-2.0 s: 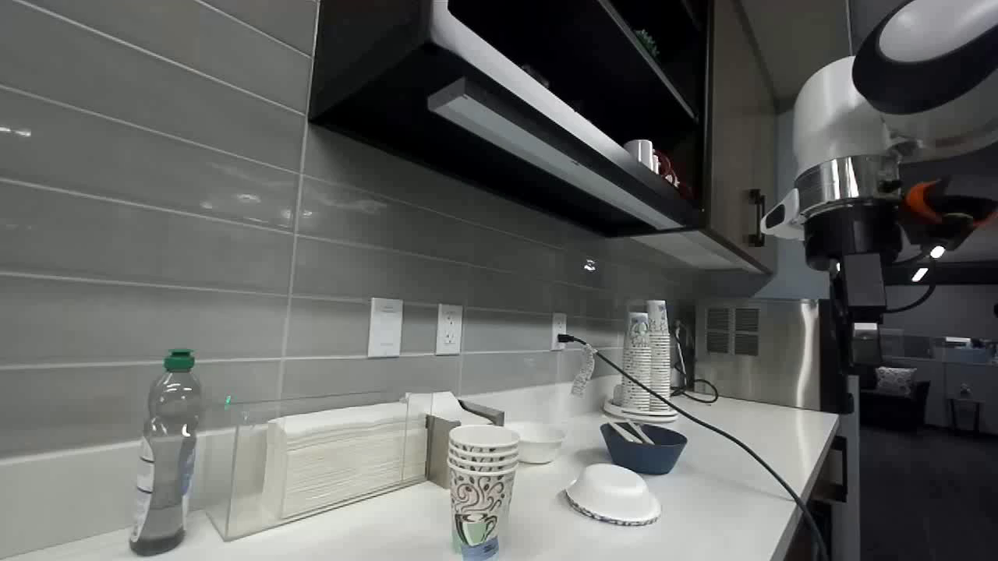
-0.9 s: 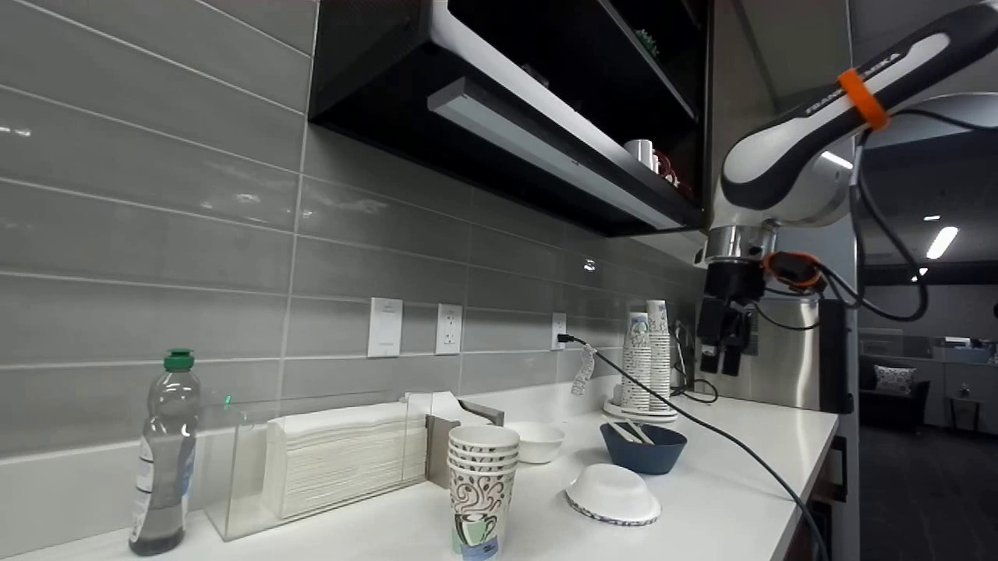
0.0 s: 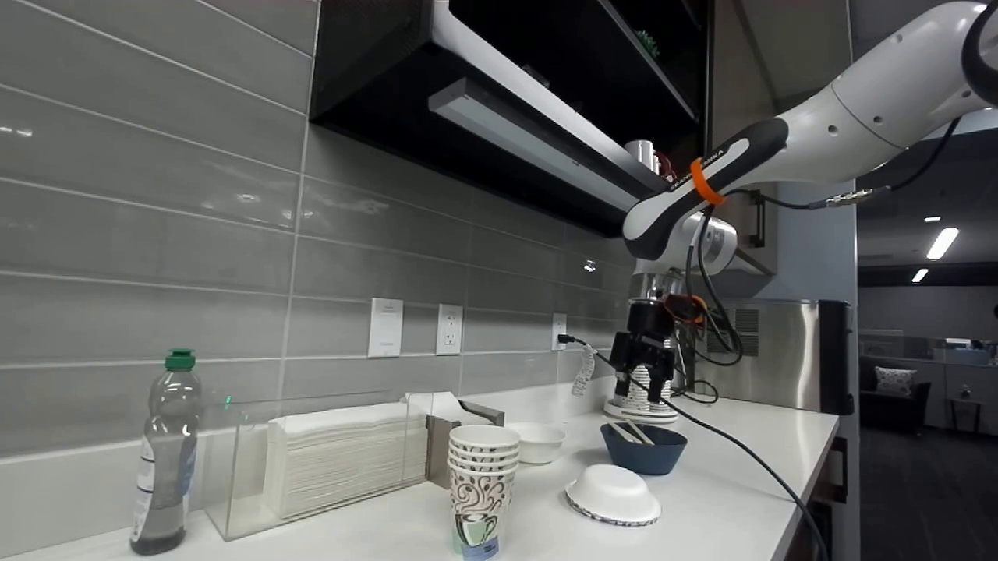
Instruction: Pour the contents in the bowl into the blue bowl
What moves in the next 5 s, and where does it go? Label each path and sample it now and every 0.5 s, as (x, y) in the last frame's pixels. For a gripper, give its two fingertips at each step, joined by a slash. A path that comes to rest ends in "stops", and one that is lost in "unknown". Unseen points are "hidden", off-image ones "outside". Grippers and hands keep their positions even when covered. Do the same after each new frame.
white bowl: (533, 443) (533, 443) (533, 443) (533, 443) (533, 443) (529, 444) (554, 419) (587, 388) (622, 372) (643, 376) (643, 386)
yellow snack pieces: hidden hidden hidden hidden hidden (529, 446) hidden hidden hidden (645, 396) (643, 411)
gripper: (654, 401)/(624, 396) (650, 402)/(619, 395) (592, 414)/(557, 402) (573, 435)/(535, 424) (567, 452)/(542, 444) (557, 443)/(553, 441) (575, 421)/(573, 420) (617, 392)/(615, 391) (644, 357)/(642, 357) (680, 365)/(678, 366) (659, 366)/(657, 367)

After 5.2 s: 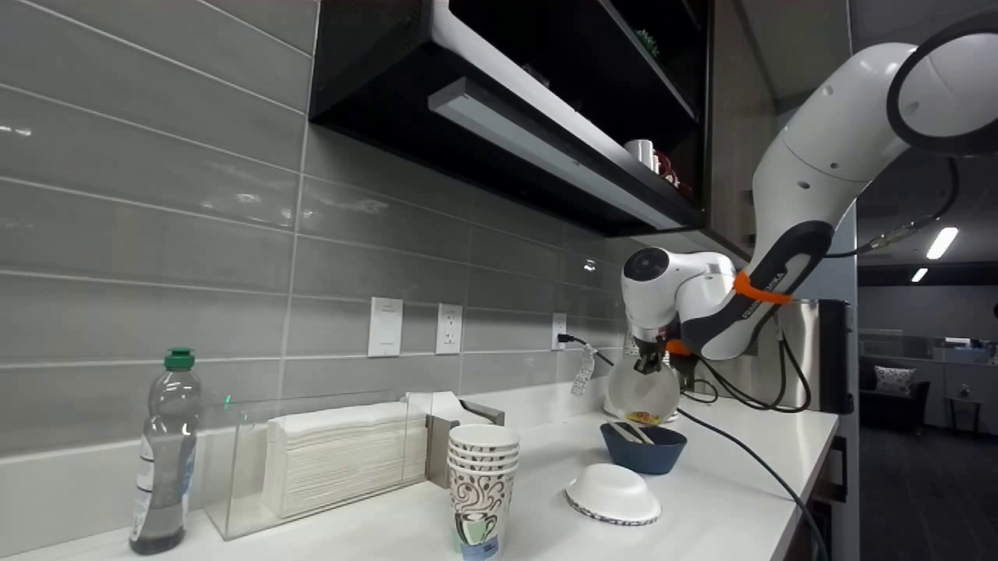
white bowl: (643, 390) (643, 398) (657, 381) (632, 387) (565, 418) (526, 429) (516, 426) (521, 433) (522, 435) (520, 428) (525, 457)
gripper: (656, 364)/(654, 366) (651, 363)/(651, 366) (689, 350)/(687, 352) (661, 374)/(659, 374) (595, 408)/(592, 408) (552, 456)/(549, 455) (549, 435)/(547, 433) (555, 443)/(552, 442) (552, 439)/(550, 439) (553, 424)/(551, 424) (559, 448)/(557, 448)

